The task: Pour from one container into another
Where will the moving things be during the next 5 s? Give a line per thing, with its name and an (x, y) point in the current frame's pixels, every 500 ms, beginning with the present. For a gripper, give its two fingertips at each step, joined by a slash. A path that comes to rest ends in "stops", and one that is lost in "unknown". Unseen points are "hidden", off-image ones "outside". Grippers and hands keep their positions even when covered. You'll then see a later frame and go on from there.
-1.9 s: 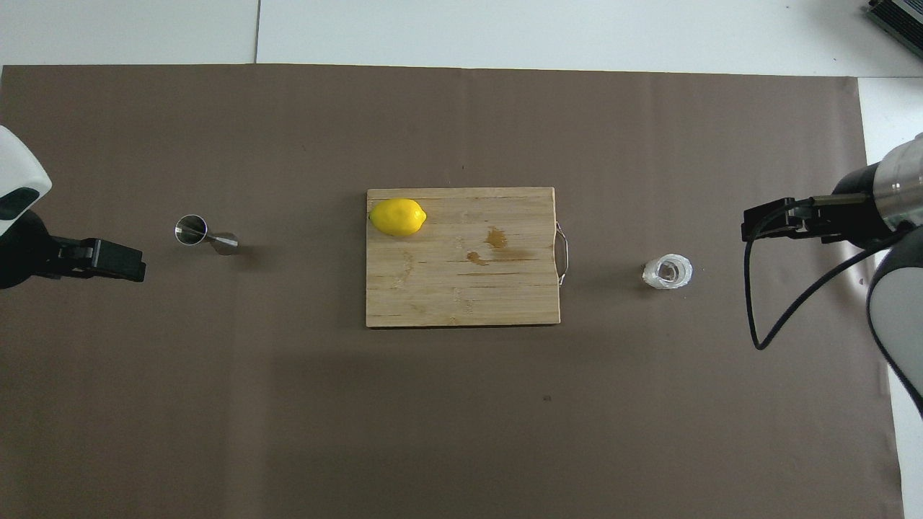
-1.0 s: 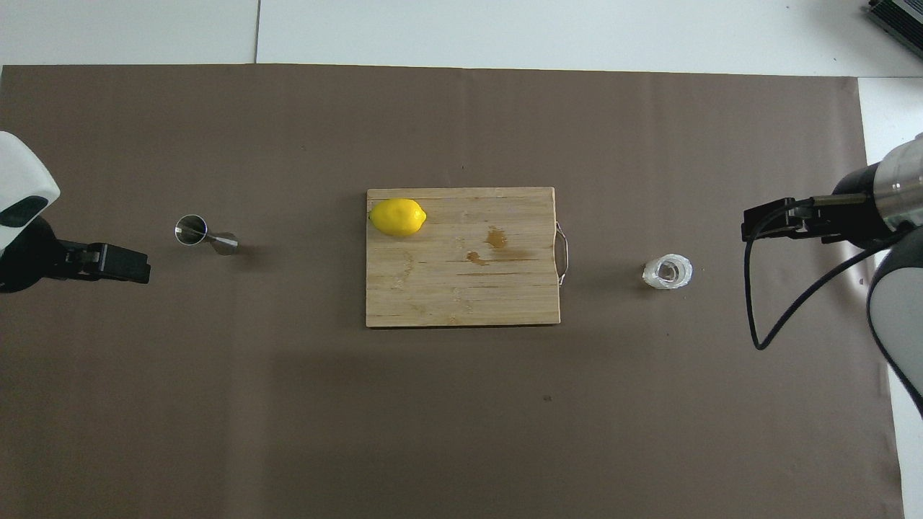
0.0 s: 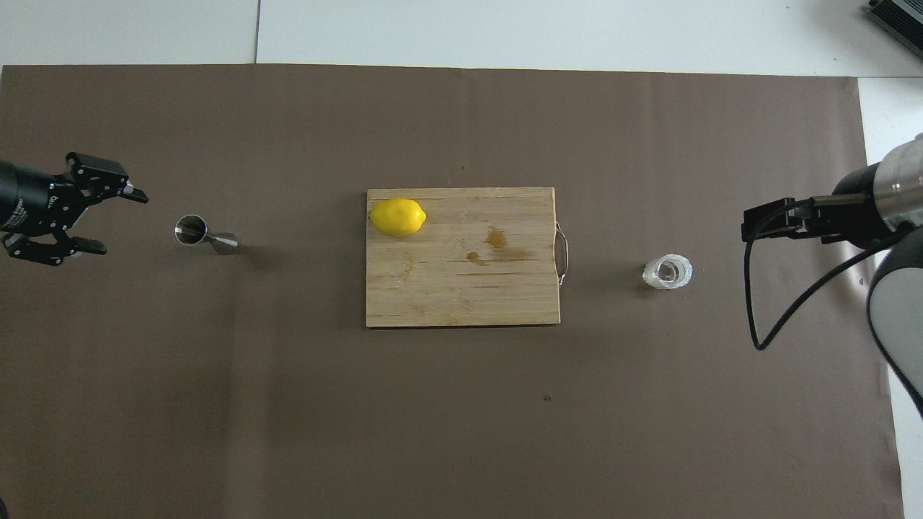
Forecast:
robot's left gripper: (139, 197)/(102, 246) (136, 198)/(150, 258) (145, 228)/(184, 268) (163, 225)/(209, 255) (156, 224)/(205, 248) (162, 223)/(213, 241) (159, 212)/(210, 227) (169, 214)/(216, 227) (171, 215)/(217, 227) stops

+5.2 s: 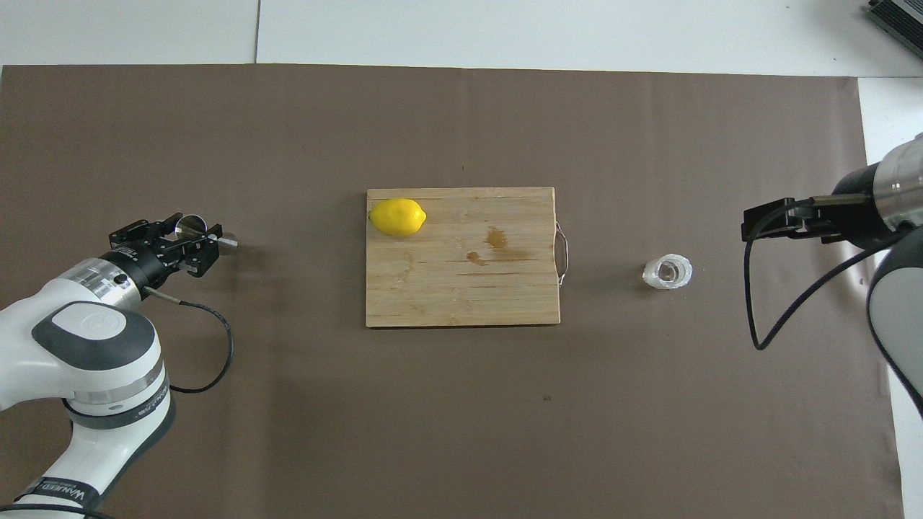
metal jigger: (205, 235) (202, 239) (196, 245) (203, 235) (226, 207) (307, 204) (402, 219) (448, 222) (487, 234) (506, 242) (512, 251)
robot's left gripper: (178, 216)/(215, 226) (182, 218)/(213, 227) (199, 221)/(204, 222) (202, 220)/(205, 221) (235, 180)/(239, 181) (328, 170)/(331, 172) (426, 192)/(429, 195) (466, 197)/(469, 199) (502, 211)/(505, 213) (519, 219)/(522, 221) (521, 227)/(530, 235)

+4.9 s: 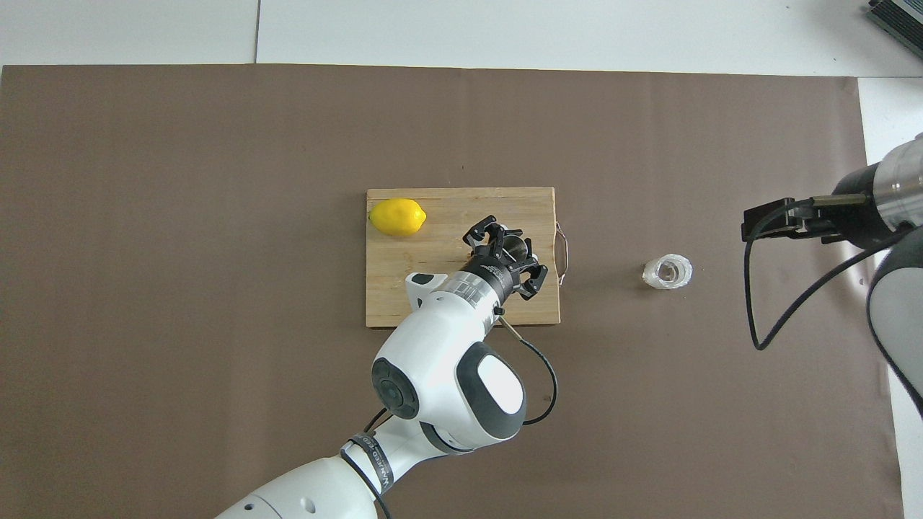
robot's left gripper: (521, 227)/(529, 234) (516, 223)/(532, 238) (506, 217)/(535, 244) (507, 199)/(550, 239) (476, 153)/(524, 194) (449, 115)/(481, 174) (410, 114)/(412, 180) (375, 130)/(348, 190) (327, 158)/(269, 192) (256, 189)/(183, 193) (208, 207)/(134, 212)

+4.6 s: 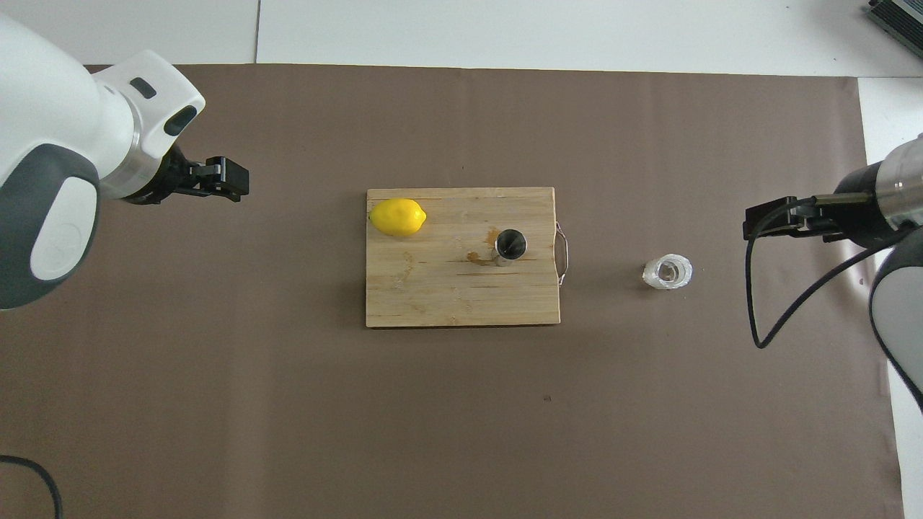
small clear glass: (668, 271) (668, 271) (668, 271) (668, 271) (668, 271) (668, 271) (668, 271) (667, 270) (662, 263) (641, 249) (604, 236)
robot's left gripper: (232, 192)/(158, 195) (202, 214)/(129, 218) (169, 214)/(97, 221) (127, 234)/(48, 241) (126, 242)/(46, 242) (114, 243)/(34, 245) (123, 244)/(44, 244) (123, 245)/(44, 245) (107, 254)/(23, 254) (110, 257)/(27, 258) (99, 257)/(16, 259)
robot's right gripper: (824, 232)/(750, 230) (835, 230)/(762, 230) (802, 226)/(739, 248) (754, 222)/(714, 266) (720, 238)/(702, 287) (694, 248)/(685, 297) (670, 250)/(664, 297) (664, 254)/(658, 293) (660, 256)/(656, 282) (637, 240)/(629, 266) (606, 229)/(595, 255)

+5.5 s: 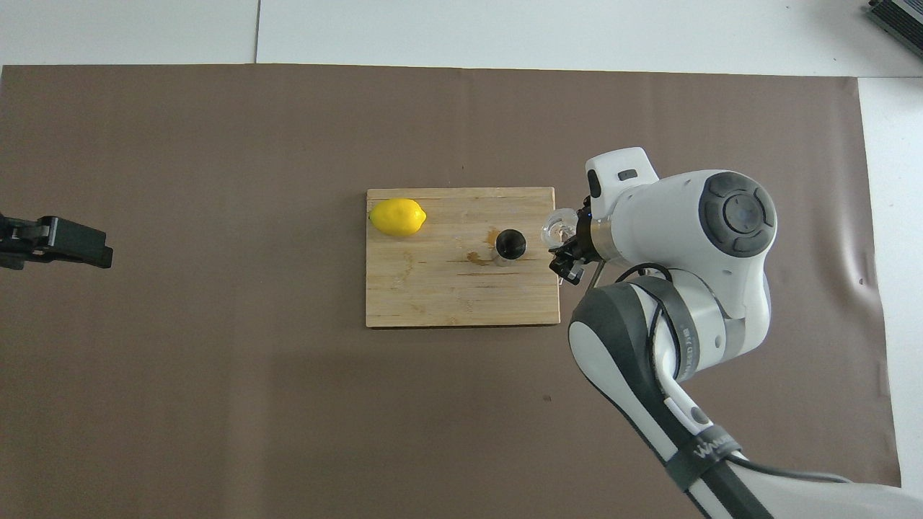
small clear glass: (562, 229) (557, 225) hidden hidden (549, 222) stops
robot's right gripper: (569, 223)/(555, 249) (567, 214)/(555, 243) (558, 212)/(551, 242) (553, 210)/(550, 241) (548, 207)/(549, 238) (550, 203)/(553, 233) (547, 199)/(552, 230) stops

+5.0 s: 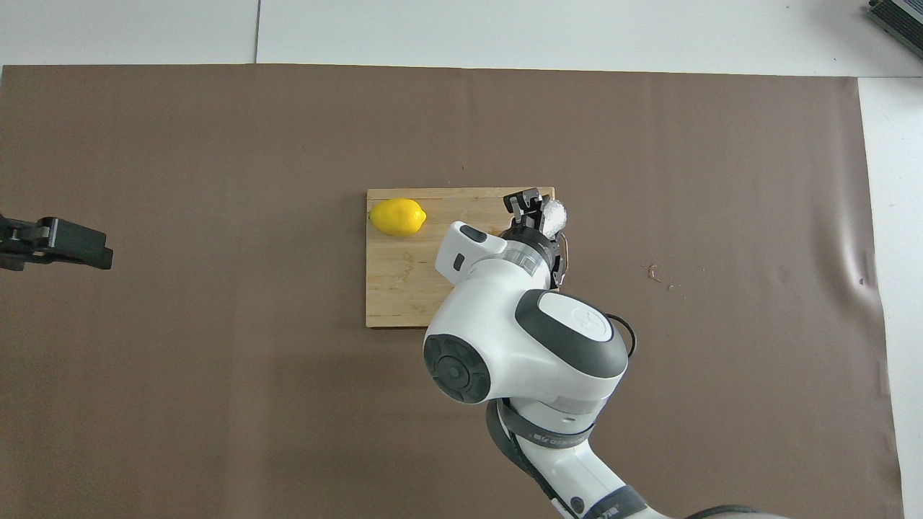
small clear glass: (545, 218) (544, 220) (546, 224) (549, 228) hidden (608, 206) (642, 214) (666, 222) (688, 231) (696, 241) (685, 242)
robot's right gripper: (543, 197)/(553, 226) (543, 197)/(551, 227) (543, 206)/(547, 237) (554, 211)/(550, 243) (588, 203)/(578, 234) (623, 196)/(609, 225) (653, 211)/(637, 238) (672, 220)/(656, 245) (693, 230)/(680, 253) (695, 240)/(686, 262) (677, 238)/(671, 262)

